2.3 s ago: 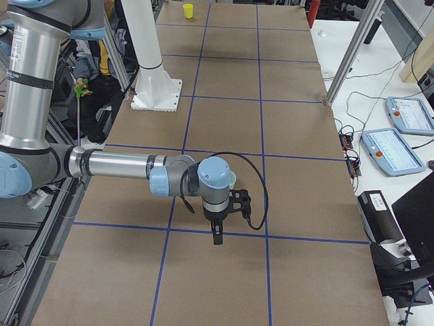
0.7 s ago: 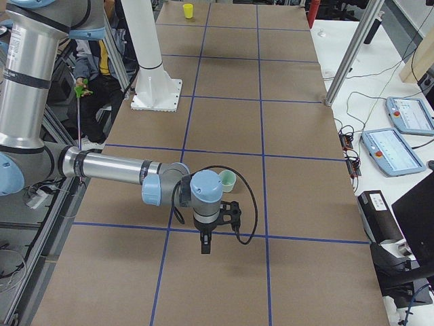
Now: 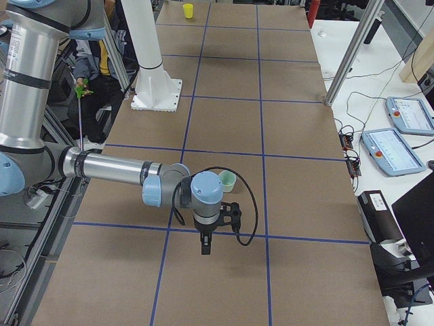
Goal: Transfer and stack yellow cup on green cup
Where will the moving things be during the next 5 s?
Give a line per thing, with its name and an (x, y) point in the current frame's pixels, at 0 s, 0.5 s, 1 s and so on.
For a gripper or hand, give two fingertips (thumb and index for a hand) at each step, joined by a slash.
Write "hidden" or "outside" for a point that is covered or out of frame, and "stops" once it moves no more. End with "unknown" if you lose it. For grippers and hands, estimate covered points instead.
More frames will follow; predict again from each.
reacher stick with green handle: (81, 132) (81, 132) (81, 132) (81, 132) (81, 132) (81, 132) (81, 132) (75, 132) (70, 132) stops
hand on the right: outside outside outside outside outside outside outside (98, 90)/(96, 93) (100, 91)/(98, 95) (103, 94)/(102, 98) (105, 96)/(104, 101)
bystander's hand: outside outside outside outside outside outside outside (421, 8)/(423, 15) (417, 9)/(419, 17) (414, 10)/(416, 18) (411, 11)/(413, 19)
robot's left gripper: outside outside outside outside outside outside outside outside outside (198, 7)/(207, 4) (195, 8)/(203, 5)

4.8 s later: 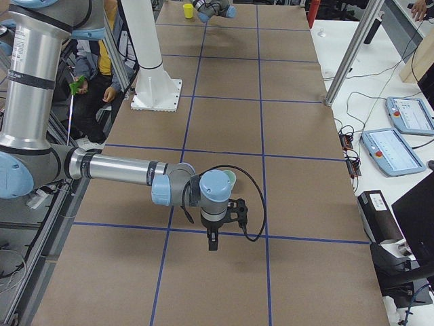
reacher stick with green handle: (69, 132) (72, 136) (74, 141) (76, 144) (73, 144) (71, 144) (69, 144) (67, 142) (65, 140) (69, 142) (74, 146)
hand on the left: (85, 88)/(79, 93) (80, 91)/(76, 96) (76, 93)/(72, 100) (73, 95)/(68, 102) (73, 95)/(68, 100) (74, 94)/(68, 98) (75, 94)/(68, 96) (78, 95)/(71, 98) stops
bystander's hand: (412, 11)/(414, 19) (410, 11)/(412, 20) (409, 12)/(410, 21) (407, 12)/(408, 22) (407, 13)/(407, 22) (406, 13)/(407, 22) (406, 14)/(406, 22) (407, 12)/(408, 20) (409, 10)/(410, 18) (412, 7)/(413, 14) (416, 4)/(418, 10)
robot's left gripper: (196, 8)/(205, 5) (192, 8)/(199, 5) (189, 8)/(196, 6) (187, 10)/(194, 8) (184, 13)/(190, 10) (183, 13)/(188, 10) (182, 12)/(187, 9) (181, 11)/(186, 9) (181, 11)/(185, 9) (179, 5)/(184, 4) outside
robot's right gripper: (211, 222)/(212, 246) (214, 219)/(216, 242) (214, 218)/(216, 241) (213, 217)/(216, 240) (213, 216)/(216, 239) (213, 216)/(216, 238) (213, 216)/(215, 238) (212, 216)/(215, 238) (215, 214)/(218, 237) stops

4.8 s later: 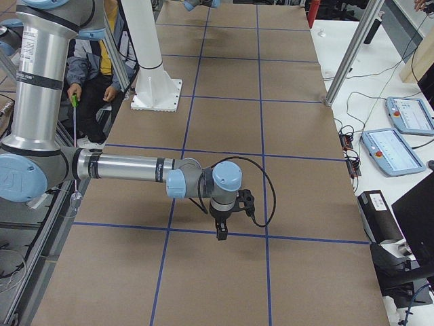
yellow cup: hidden hidden hidden hidden hidden hidden hidden (258, 1) (255, 4) (248, 16) (241, 30)
reacher stick with green handle: (75, 146) (72, 145) (68, 145) (66, 141) (66, 141) (66, 139) (66, 137) (66, 136) hidden hidden hidden
bystander's hand: (414, 5)/(416, 11) (420, 4)/(421, 9) (425, 3)/(427, 7) outside outside outside outside outside outside outside outside
robot's left gripper: outside outside outside outside outside outside outside (263, 3)/(255, 5) (259, 9)/(250, 10) (252, 26)/(242, 27) (244, 42)/(232, 42)
robot's right gripper: (216, 214)/(219, 236) (220, 210)/(225, 233) (223, 208)/(228, 230) (223, 208)/(228, 230) (223, 208)/(228, 230) (224, 206)/(229, 227) (226, 202)/(231, 224) (241, 189)/(248, 210) (250, 171)/(259, 191) (261, 125)/(268, 145) (255, 71)/(258, 90)

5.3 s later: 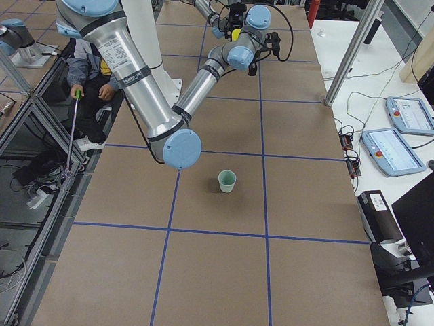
yellow cup: (237, 37) (238, 40) (240, 43) (240, 45) (239, 46) (239, 46) (239, 46) (239, 46) (244, 53) (248, 62) (254, 72)
reacher stick with green handle: (71, 137) (70, 137) (68, 137) (72, 135) (80, 135) (82, 141) (81, 143) (79, 146) (77, 147) stops
hand on the right: (100, 93)/(100, 98) (94, 91)/(93, 96) (87, 88)/(86, 95) (84, 87)/(83, 94) (86, 88)/(86, 94) (91, 90)/(90, 95) (97, 92)/(95, 97) (103, 94)/(100, 98) stops
robot's left gripper: (243, 45)/(231, 45) (244, 47)/(232, 47) (244, 48)/(233, 48) (244, 48)/(232, 48) (243, 49)/(232, 49) (243, 49)/(232, 49) (243, 49)/(232, 49) (243, 49)/(231, 49) (244, 50)/(229, 49) (245, 51)/(229, 51) (251, 49)/(237, 50)
robot's right gripper: (246, 54)/(248, 72) (234, 41)/(234, 58) (236, 37)/(235, 53) (238, 39)/(237, 54) (240, 41)/(239, 56) (240, 44)/(240, 54) (240, 47)/(240, 50) (240, 48)/(240, 49) (239, 48)/(239, 49) (242, 60)/(242, 60) (257, 76)/(257, 77)

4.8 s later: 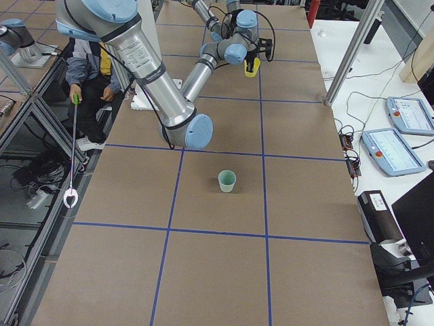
yellow cup: (252, 67) (258, 82) (265, 96) (272, 111) (261, 129) (247, 148) (234, 166) (230, 173) (229, 175) stops
reacher stick with green handle: (73, 149) (77, 147) (80, 144) (84, 142) (88, 139) (92, 137) (96, 135) (95, 134) (92, 134) (89, 134) hidden
robot's left gripper: (248, 50)/(233, 50) (259, 44)/(247, 48) (263, 34)/(255, 41) (261, 10)/(257, 17) outside outside outside stops
robot's right gripper: (251, 71)/(251, 72) (267, 87)/(267, 88) (273, 97)/(273, 98) (274, 115)/(274, 115) (267, 141)/(267, 142) (248, 164)/(249, 165) (235, 174)/(235, 175) (229, 176)/(229, 176) stops

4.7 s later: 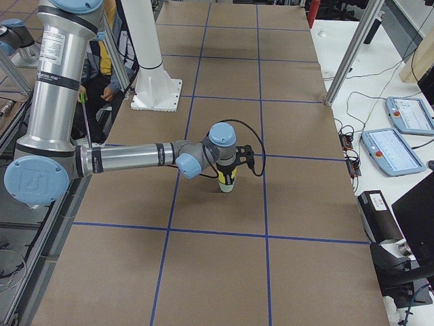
reacher stick with green handle: (88, 134) hidden hidden hidden hidden (63, 129) (63, 129) (63, 129) (64, 129) (65, 130) (66, 133)
hand on the left: (85, 94)/(81, 99) outside outside outside outside (76, 86)/(70, 89) (77, 86)/(71, 89) stops
robot's right gripper: (228, 179)/(228, 180) (229, 172)/(231, 181) (238, 165)/(242, 184) (239, 188)/(245, 208) (225, 209)/(229, 232) (223, 212)/(227, 235) stops

